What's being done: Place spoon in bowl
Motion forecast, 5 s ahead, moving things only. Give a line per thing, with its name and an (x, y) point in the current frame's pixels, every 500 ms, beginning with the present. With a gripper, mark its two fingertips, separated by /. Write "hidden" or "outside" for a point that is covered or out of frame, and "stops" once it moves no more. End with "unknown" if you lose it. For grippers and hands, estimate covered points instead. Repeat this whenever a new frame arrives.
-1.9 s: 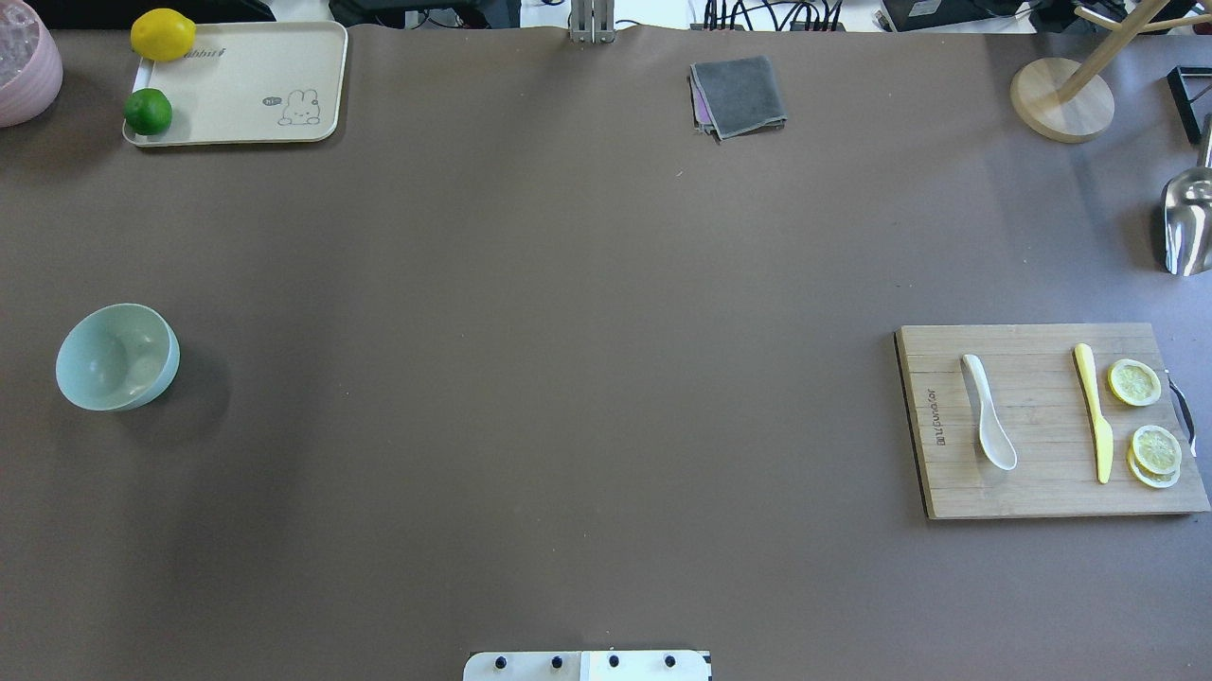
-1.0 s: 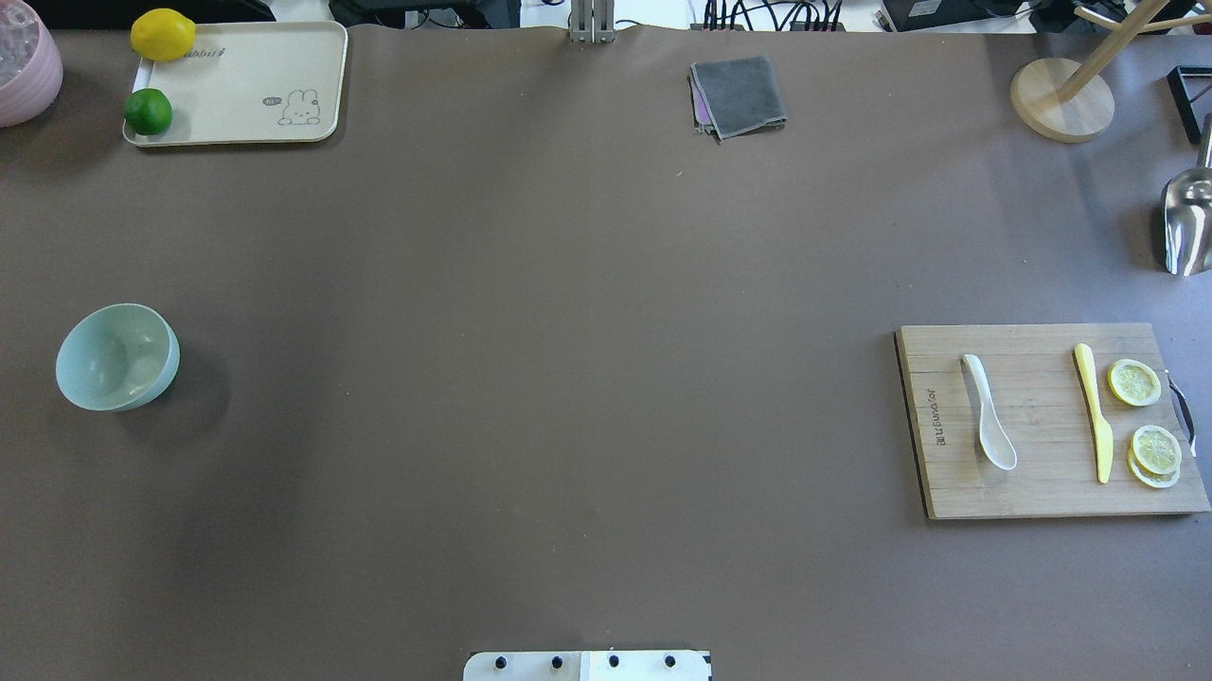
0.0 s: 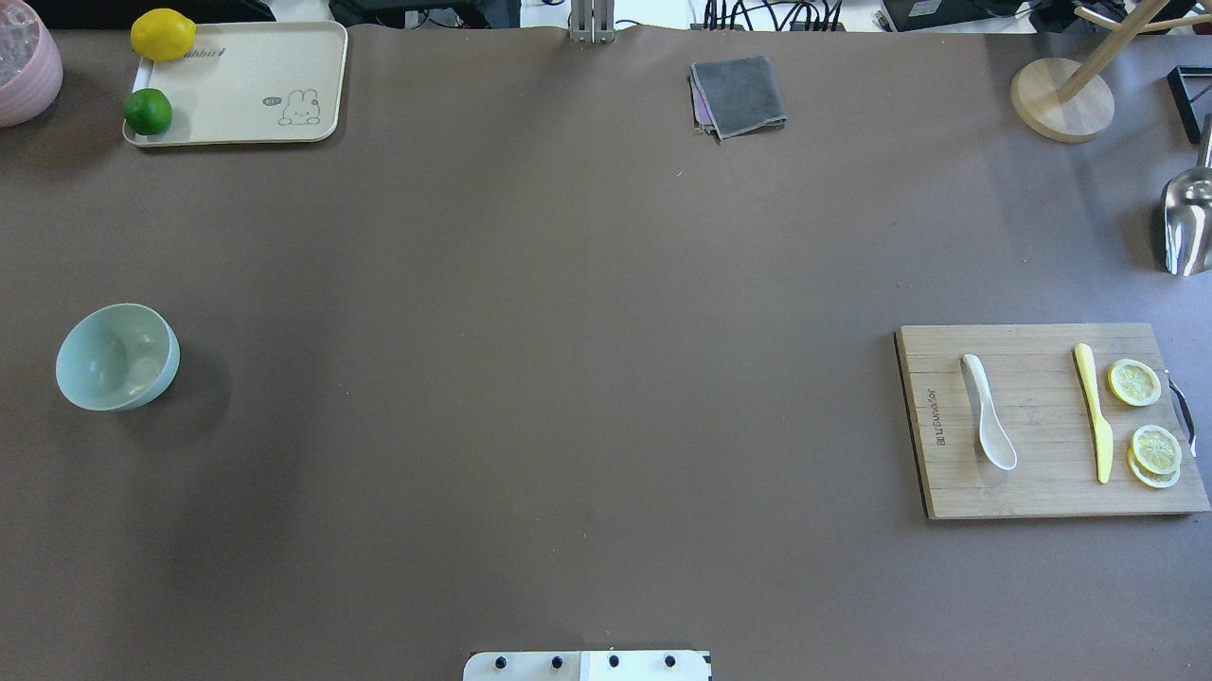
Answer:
light green bowl: (117, 358) (117, 358) (117, 358) (117, 358) (117, 358) (117, 358) (117, 358) (149, 335) (224, 281) (298, 227) (407, 251)
robot's left gripper: outside outside outside outside/(32, 285) (26, 311)/(81, 316) (48, 330)/(100, 338) (58, 343)/(101, 351) (84, 353)/(86, 354) (126, 328)/(128, 328) (241, 237)/(243, 236) (386, 253)/(389, 253)

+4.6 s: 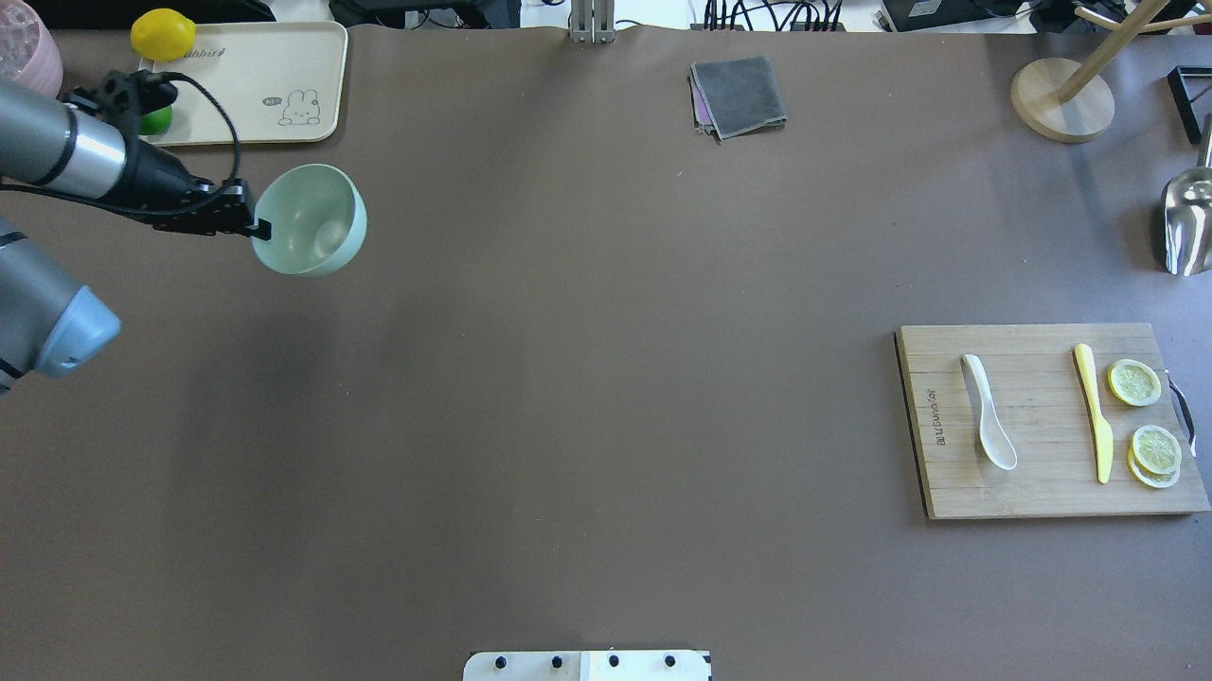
light green bowl: (309, 219) (424, 257) (539, 294) (577, 320) (577, 330) stops
robot's left gripper: (261, 233)/(263, 232) (406, 261)/(409, 261) (505, 309)/(508, 309) (524, 331)/(527, 330) (509, 336)/(536, 334) (456, 289)/(527, 282) (363, 222)/(435, 221) (334, 199)/(407, 201) stops
robot's right gripper: outside outside (1194, 201)/outside (1186, 201)/outside (1184, 196)/outside (1129, 173)/(1191, 181) (1022, 226)/(1088, 234) (985, 314)/(1050, 317) (962, 373)/(1024, 372) (952, 384)/(1012, 384) (957, 384)/(994, 385)

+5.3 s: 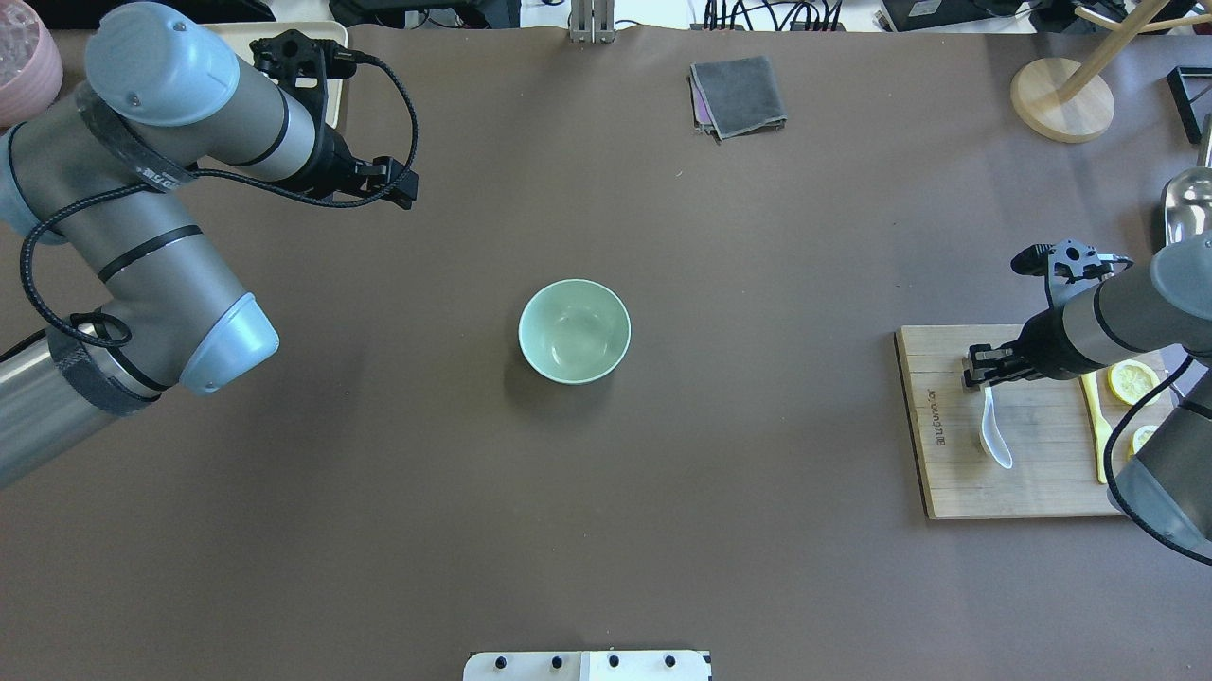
white soup spoon: (990, 416) (972, 384) (941, 340) (835, 271) (727, 276) (630, 291) (602, 289) (594, 276) (577, 291) (575, 305) (578, 316)
robot's left gripper: (333, 194)/(405, 199) (332, 193)/(404, 197) (327, 188)/(400, 193) (303, 179)/(375, 182) (289, 180)/(362, 182) (271, 179)/(343, 180) (205, 164)/(277, 165) (190, 162)/(262, 163) (182, 157)/(253, 157) (174, 153)/(246, 152) (175, 145)/(247, 145)
robot's right gripper: (963, 383)/(975, 383) (950, 373)/(962, 373) (910, 301)/(923, 303) (825, 236)/(838, 242) (705, 229)/(718, 236) (649, 257)/(662, 264) (620, 248)/(633, 255) (611, 234)/(624, 240) (591, 247)/(603, 253) (564, 253)/(611, 276) (579, 220)/(649, 249)

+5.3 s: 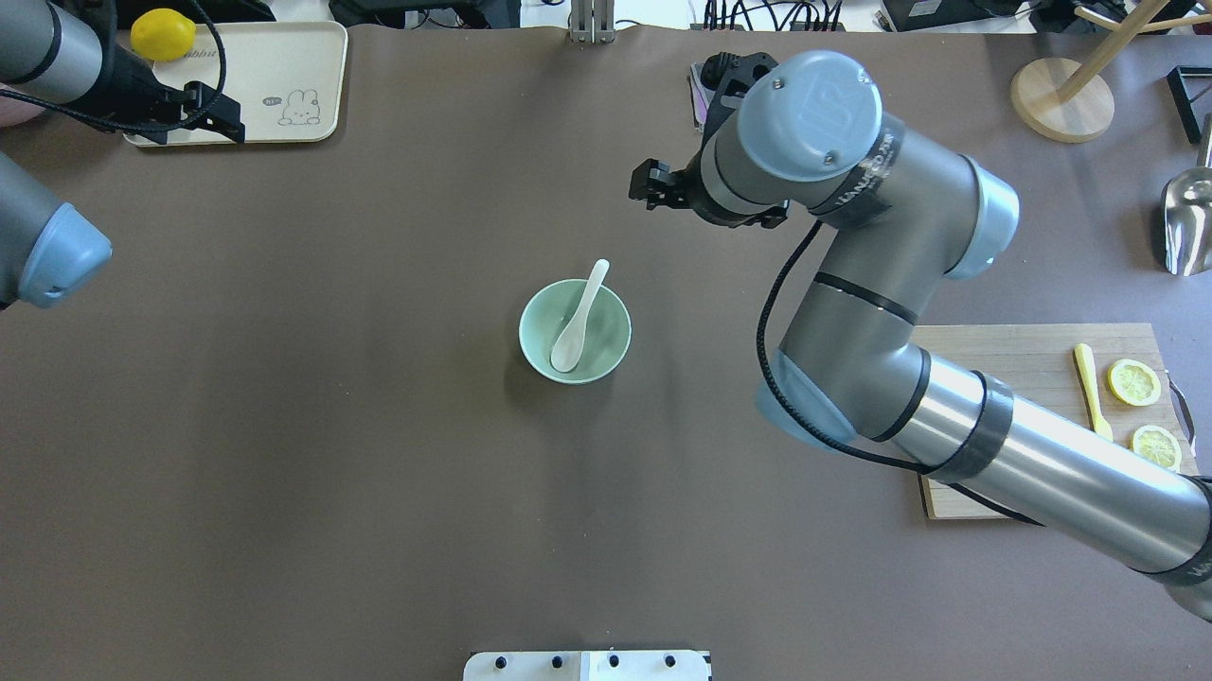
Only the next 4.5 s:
robot's left gripper: (164, 133)/(237, 133) (128, 133)/(202, 133) (65, 120)/(142, 127) outside outside outside stops
robot's right gripper: (654, 203)/(729, 220) (772, 177)/(847, 186) (900, 163)/(977, 169) (1130, 180)/outside outside outside outside outside stops

